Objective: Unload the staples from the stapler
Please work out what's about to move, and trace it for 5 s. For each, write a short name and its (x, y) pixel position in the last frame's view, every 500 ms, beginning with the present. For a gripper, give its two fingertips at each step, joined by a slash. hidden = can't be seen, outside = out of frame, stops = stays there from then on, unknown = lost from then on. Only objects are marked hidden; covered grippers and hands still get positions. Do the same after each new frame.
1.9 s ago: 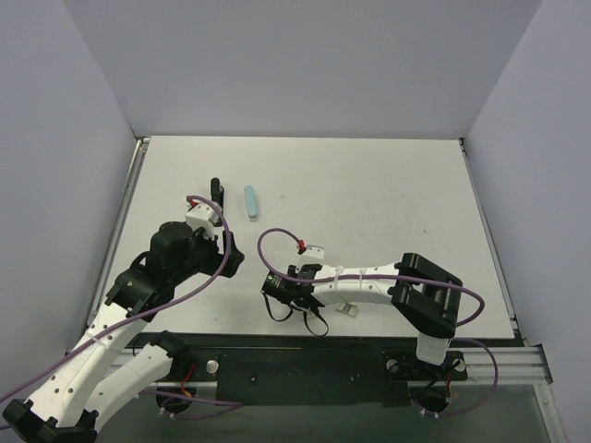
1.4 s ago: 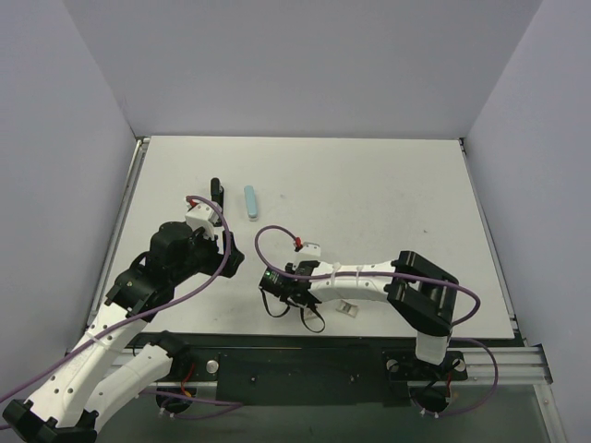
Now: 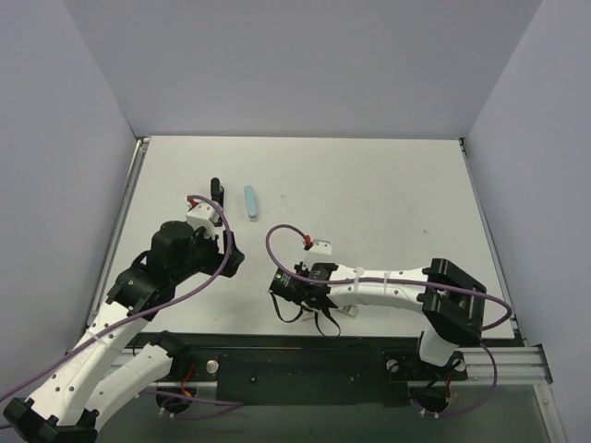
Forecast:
robot's left gripper: (218, 249)/(244, 256) (218, 249)/(244, 255) (217, 249)/(243, 255) (217, 249)/(243, 255) (217, 249)/(243, 255) (217, 249)/(243, 255) (217, 249)/(243, 255) (217, 249)/(243, 255) (218, 249)/(244, 255) (232, 260)/(254, 264) (256, 297)/(256, 297)
robot's right gripper: (304, 293)/(305, 294) (336, 302)/(337, 302) (347, 305)/(348, 306) (354, 309)/(355, 309) (354, 310)/(355, 310) (354, 310)/(356, 311) (351, 309)/(352, 310) (349, 309)/(354, 311) (347, 304)/(353, 306) (359, 304)/(365, 307) (373, 314)/(377, 315)

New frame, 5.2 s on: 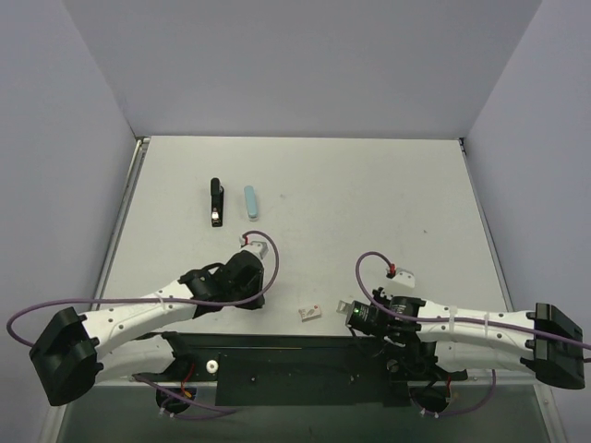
robot's left gripper: (263, 301)/(263, 301) (276, 312)/(276, 312) (287, 314)/(287, 314) (289, 315)/(289, 315) (289, 315)/(289, 315) (289, 315)/(289, 315) (290, 316)/(290, 316) (292, 316)/(292, 316) (294, 317)/(294, 317) (296, 318)/(296, 318) (299, 317)/(299, 317)
robot's right gripper: (373, 315)/(373, 315) (367, 313)/(367, 313) (365, 313)/(366, 313) (363, 309)/(365, 310) (359, 307)/(361, 308) (355, 307)/(357, 308) (355, 308)/(357, 309) (356, 310)/(356, 310) (351, 306)/(351, 306) (341, 310)/(341, 310) (337, 308)/(337, 308)

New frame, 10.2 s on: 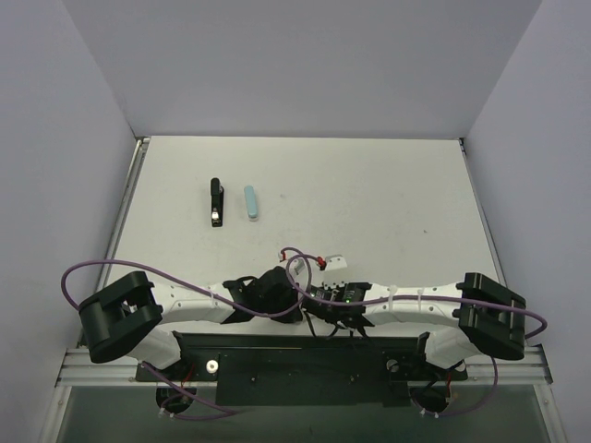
white staple box sleeve: hidden hidden (311, 318) hidden hidden (317, 307) hidden (310, 296) stops
robot's left gripper: (301, 318)/(301, 318) (300, 318)/(300, 318) (300, 319)/(300, 319) (301, 319)/(301, 319) (301, 318)/(301, 318) (290, 316)/(290, 316) (278, 313)/(278, 313) (276, 308)/(276, 308) (284, 306)/(284, 306) (293, 300)/(293, 300) (298, 297)/(298, 297)
robot's right gripper: (334, 308)/(334, 308) (334, 311)/(334, 311) (339, 316)/(339, 316) (335, 316)/(335, 316) (335, 311)/(335, 311) (337, 298)/(337, 298) (324, 288)/(328, 288) (340, 281)/(344, 282) (347, 300)/(347, 300) (336, 298)/(336, 298) (329, 295)/(329, 295)

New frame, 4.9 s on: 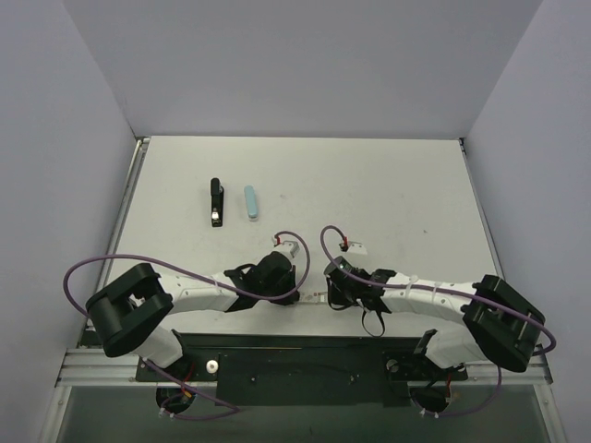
robot's left gripper: (298, 297)/(298, 297) (299, 298)/(299, 298) (299, 298)/(299, 298) (283, 297)/(291, 299) (269, 287)/(278, 289) (258, 291)/(269, 292) (254, 290)/(270, 293) stops
robot's right gripper: (330, 296)/(330, 296) (322, 294)/(322, 294) (321, 294)/(321, 294) (324, 294)/(329, 295) (308, 285)/(332, 284) (293, 297)/(319, 291) (295, 298)/(322, 293) (297, 300)/(320, 295) (300, 299)/(316, 296) (299, 299)/(317, 296) (296, 296)/(321, 292)

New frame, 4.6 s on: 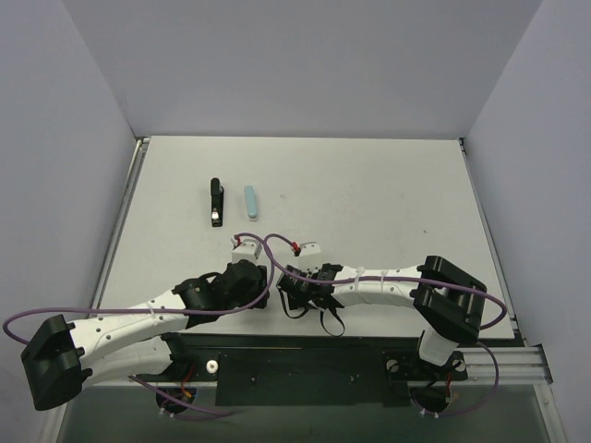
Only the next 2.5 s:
robot's left gripper: (252, 291)/(269, 294) (251, 291)/(269, 293) (247, 284)/(274, 288) (243, 262)/(273, 267) (235, 244)/(267, 249) (234, 239)/(266, 246)
robot's right gripper: (298, 299)/(319, 296) (295, 293)/(321, 289) (311, 272)/(344, 267) (346, 254)/(382, 251) (366, 241)/(404, 240) (375, 233)/(414, 234)

